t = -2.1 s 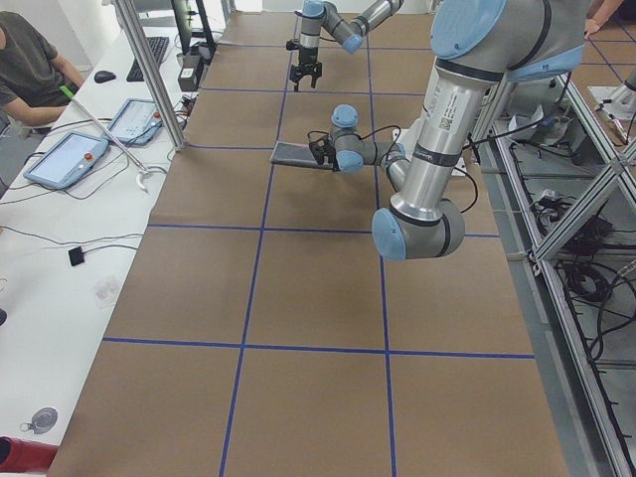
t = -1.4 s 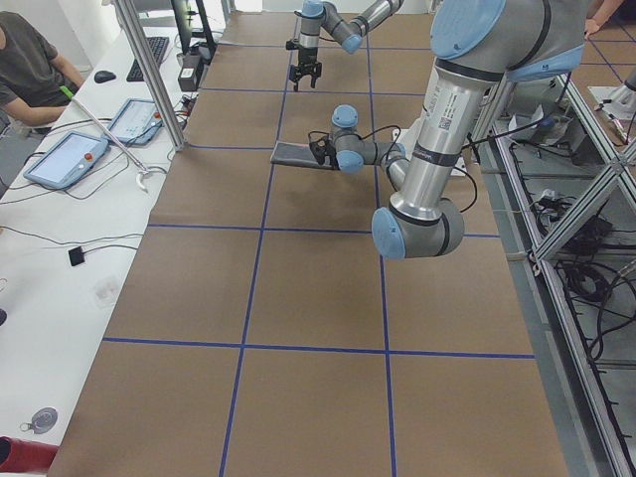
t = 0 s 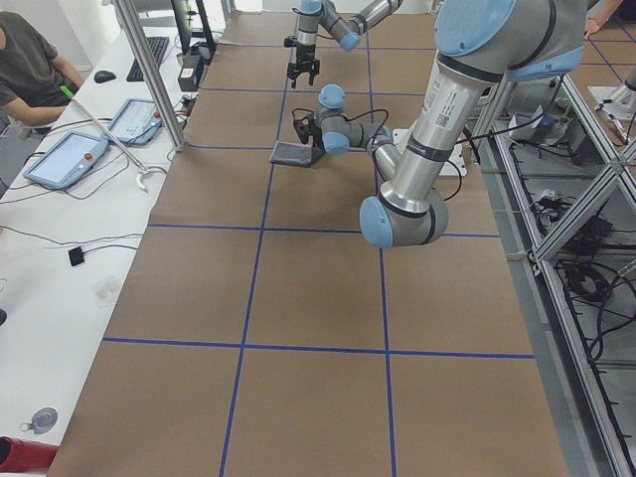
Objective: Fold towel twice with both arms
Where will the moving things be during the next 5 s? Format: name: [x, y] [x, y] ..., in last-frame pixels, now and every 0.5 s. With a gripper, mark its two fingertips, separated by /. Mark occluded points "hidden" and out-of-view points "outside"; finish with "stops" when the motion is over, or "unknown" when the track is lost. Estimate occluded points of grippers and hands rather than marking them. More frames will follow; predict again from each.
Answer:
grey towel: [296, 153] [293, 153] [289, 152] [286, 153] stops
robot's left gripper: [316, 145]/[316, 145] [298, 140]/[298, 140] [285, 142]/[285, 142] [277, 141]/[277, 141] [274, 141]/[274, 141] [270, 142]/[270, 142] [265, 143]/[259, 130] [270, 147]/[260, 127] [281, 166]/[272, 145] stops
robot's right gripper: [295, 90]/[311, 87] [294, 89]/[309, 86] [294, 90]/[309, 86] [294, 91]/[309, 87] [293, 92]/[309, 88] [293, 92]/[308, 88] [292, 94]/[307, 90] [284, 101]/[299, 97] [279, 115]/[293, 112] [285, 129]/[296, 126] [283, 136]/[290, 133]

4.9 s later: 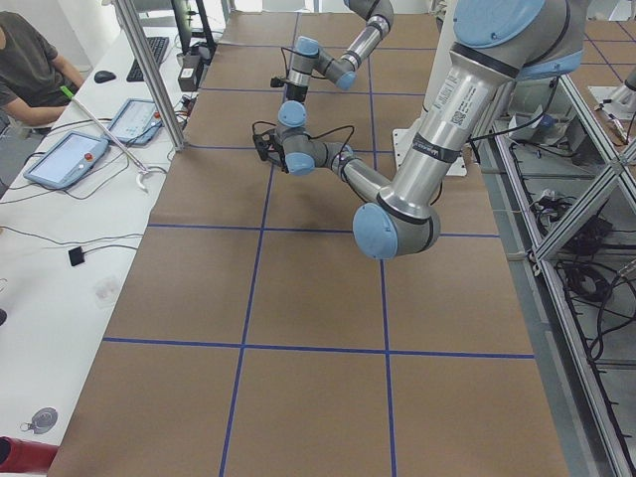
robot's right gripper: [284, 135]/[291, 132] [281, 138]/[290, 135] [279, 142]/[288, 140] stops

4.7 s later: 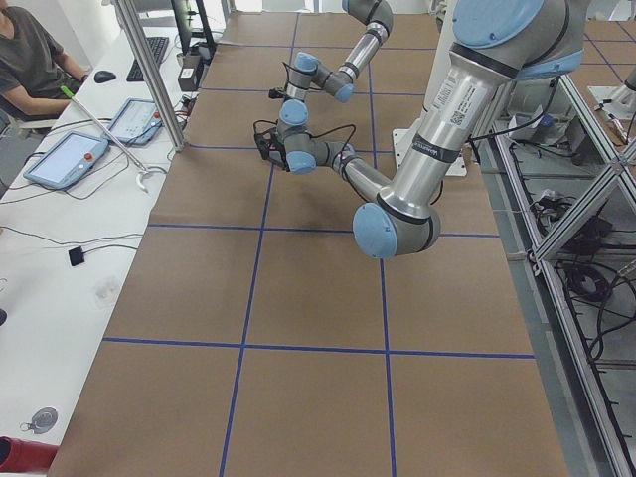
robot's left gripper: [285, 168]/[276, 147] [285, 167]/[276, 146] [285, 168]/[276, 147] [285, 168]/[276, 147] [285, 168]/[276, 147] [285, 166]/[276, 145] [284, 163]/[275, 142] [280, 153]/[272, 132] [278, 151]/[273, 136] [280, 148]/[280, 148] [280, 150]/[280, 150]
robot's right gripper: [282, 144]/[285, 143] [284, 143]/[285, 143] [284, 143]/[284, 143] [276, 138]/[277, 138] stops

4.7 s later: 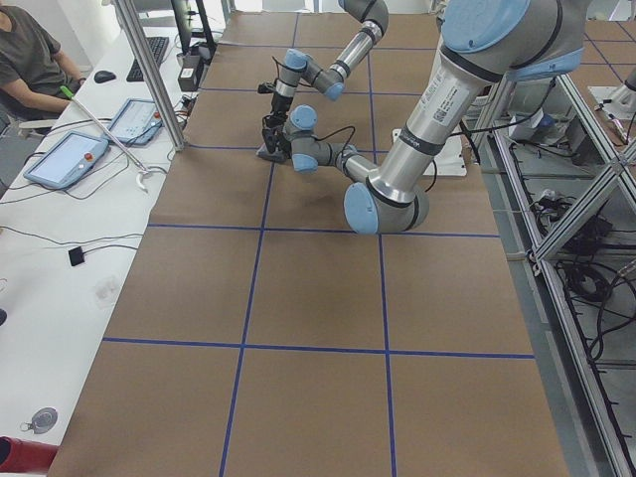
robot's left gripper: [281, 149]/[281, 149] [280, 152]/[280, 152] [278, 155]/[278, 155] [278, 157]/[278, 157] [277, 157]/[277, 157] [278, 158]/[278, 158] [276, 156]/[276, 156] [265, 153]/[265, 153] [251, 188]/[250, 180] [243, 257]/[247, 230] [231, 307]/[242, 279]
robot's right gripper: [272, 139]/[272, 139] [272, 139]/[272, 139] [272, 139]/[272, 139] [271, 138]/[272, 138] [270, 137]/[271, 137] [268, 136]/[269, 136] [260, 131]/[272, 127] [258, 111]/[269, 108] [262, 81]/[269, 75] [269, 53]/[271, 45] [273, 33]/[274, 24]

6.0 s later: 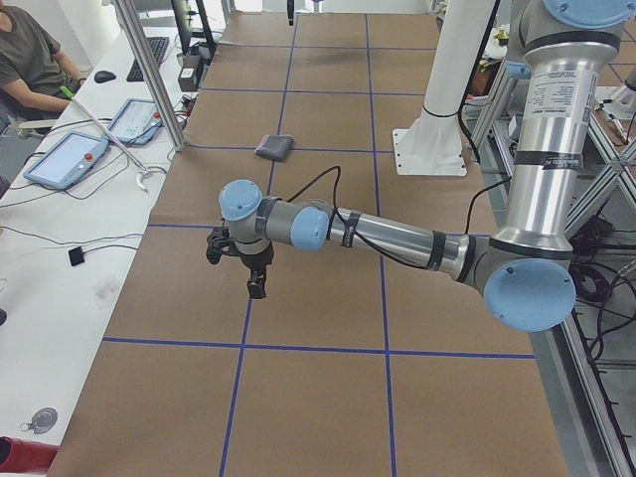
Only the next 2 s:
robot's left gripper: [261, 296]/[268, 266] [270, 296]/[275, 265] [274, 307]/[277, 276] [273, 315]/[275, 283] [270, 313]/[272, 281]

